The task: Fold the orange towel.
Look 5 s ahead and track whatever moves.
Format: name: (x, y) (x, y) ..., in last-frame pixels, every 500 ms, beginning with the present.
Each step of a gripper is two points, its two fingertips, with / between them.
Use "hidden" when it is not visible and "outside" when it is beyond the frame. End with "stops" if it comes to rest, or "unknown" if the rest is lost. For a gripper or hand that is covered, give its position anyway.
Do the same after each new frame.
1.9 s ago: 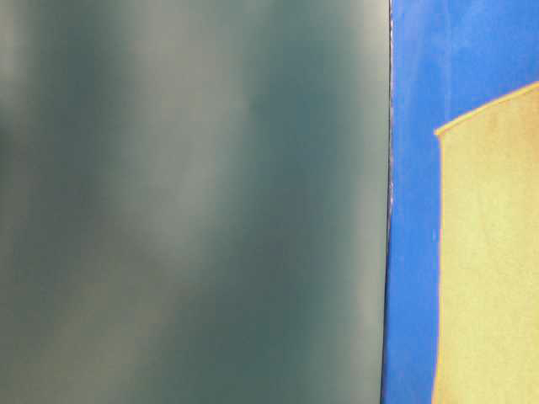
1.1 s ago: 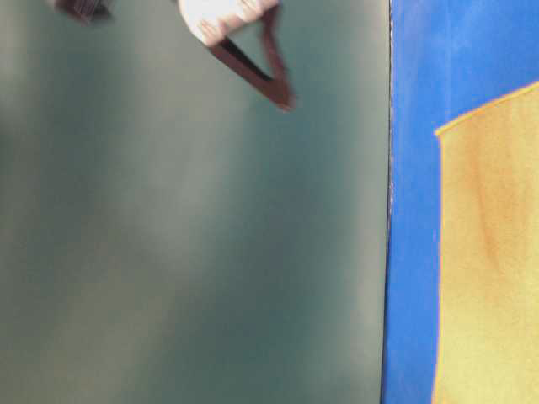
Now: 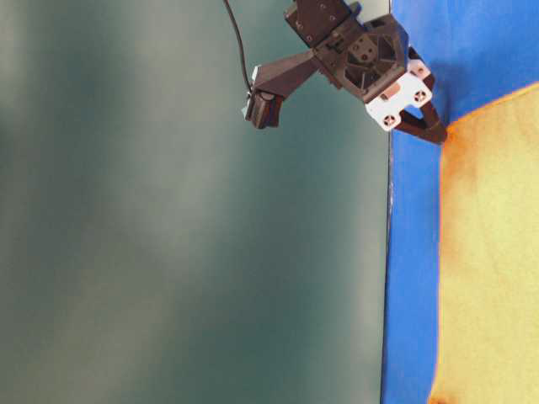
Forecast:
orange towel: (501, 265) (500, 266) (493, 266) (500, 261) (515, 254) (525, 246) stops
right gripper: (445, 140)/(441, 141) (444, 142)/(441, 143) (424, 142)/(421, 144) (445, 121)/(441, 124) (493, 87)/(488, 90) (532, 73)/(529, 76) (537, 85)/(537, 86) (481, 110)/(477, 113) (517, 109)/(512, 113) (521, 111)/(517, 115) (520, 115)/(516, 119)
left gripper: (440, 402)/(436, 402) (433, 402)/(429, 402) (409, 402)/(404, 402) outside outside outside outside outside outside outside outside

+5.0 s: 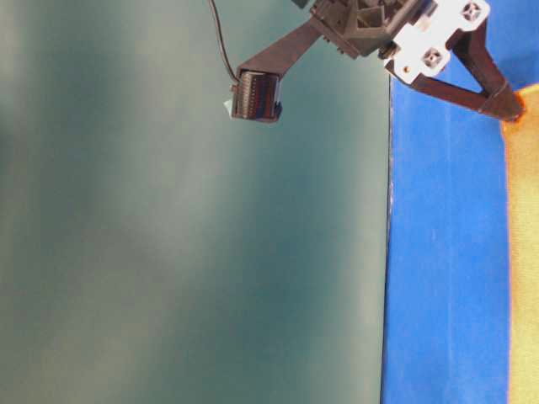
orange towel: (526, 244) (459, 252) (433, 263) (420, 269) (420, 231) (436, 143) (450, 62) (476, 155) (477, 170) (487, 192) (493, 206)
right gripper: (520, 115)/(516, 119) (373, 114)/(369, 117) (340, 122)/(335, 125) (309, 166)/(306, 169) (285, 205)/(282, 207) (295, 168)/(292, 170) (318, 118)/(314, 120) (351, 200)/(347, 203) (347, 198)/(342, 201) (325, 181)/(319, 185) (303, 138)/(297, 143)
left gripper: outside outside outside outside (352, 239)/(342, 235) (359, 105)/(348, 100) (408, 3)/(398, 3) (498, 176)/(487, 170) (510, 221)/(495, 210) (436, 299)/(411, 267) (389, 348)/(357, 304)

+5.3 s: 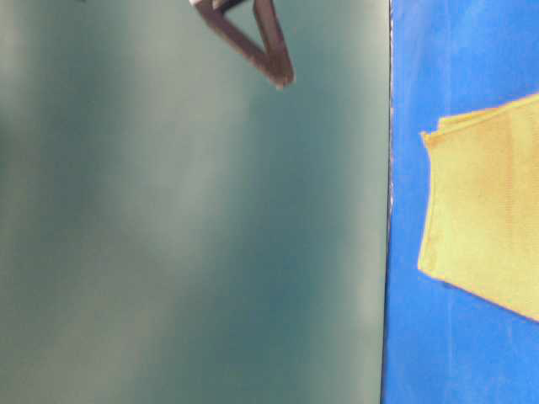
orange towel: (493, 206) (493, 206) (493, 206) (493, 206) (493, 206) (493, 205) (485, 203) (474, 200) (464, 198) (484, 196) (506, 194)
right gripper: (290, 82)/(282, 87) (297, 63)/(290, 68) (311, 96)/(305, 100) (387, 127)/(382, 130) (441, 137)/(437, 140) (450, 138)/(447, 141) (432, 137)/(428, 140) (408, 136)/(404, 140) (384, 136)/(380, 139) (453, 118)/(448, 122) (526, 100)/(520, 104)
left gripper: outside outside (282, 353)/(274, 348) (385, 273)/(379, 268) (437, 250)/(432, 247) (444, 251)/(439, 248) (425, 255)/(421, 251) (401, 259)/(396, 255) (377, 262)/(372, 259) (453, 283)/(450, 279) (534, 305)/(533, 299)

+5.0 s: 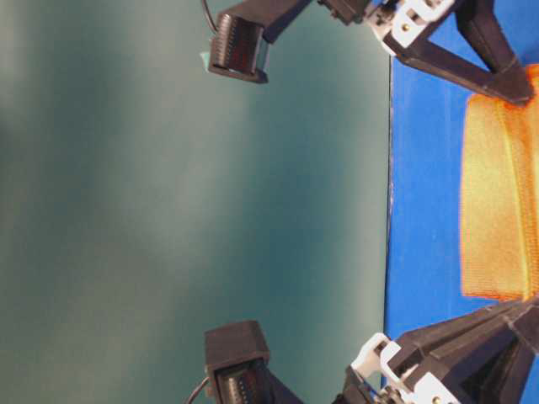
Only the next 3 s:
right gripper: (530, 98)/(524, 103) (490, 76)/(486, 81) (340, 32)/(335, 35) (250, 5)/(245, 7) outside outside outside

